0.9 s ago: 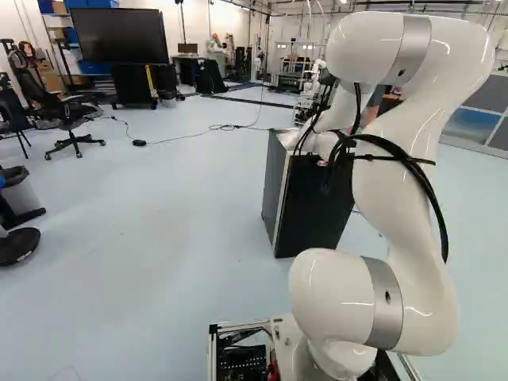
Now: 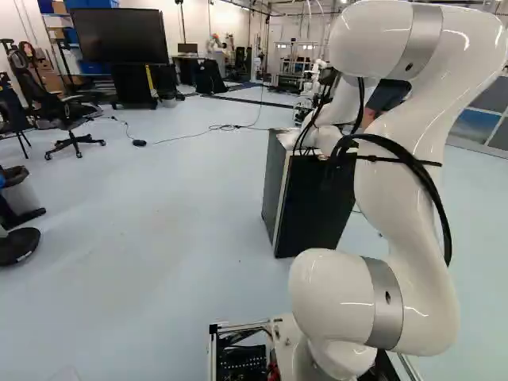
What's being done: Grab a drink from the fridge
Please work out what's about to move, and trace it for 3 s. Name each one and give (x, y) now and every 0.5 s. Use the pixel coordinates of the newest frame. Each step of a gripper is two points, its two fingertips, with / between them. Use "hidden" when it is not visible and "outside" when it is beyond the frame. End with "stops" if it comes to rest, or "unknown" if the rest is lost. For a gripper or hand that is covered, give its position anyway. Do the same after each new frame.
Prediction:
robot's right gripper: (317, 119)/(328, 121) (312, 121)/(323, 122) (303, 125)/(314, 126) (291, 135)/(303, 135) (281, 149)/(293, 149) (275, 161)/(288, 161) (272, 168)/(285, 168)

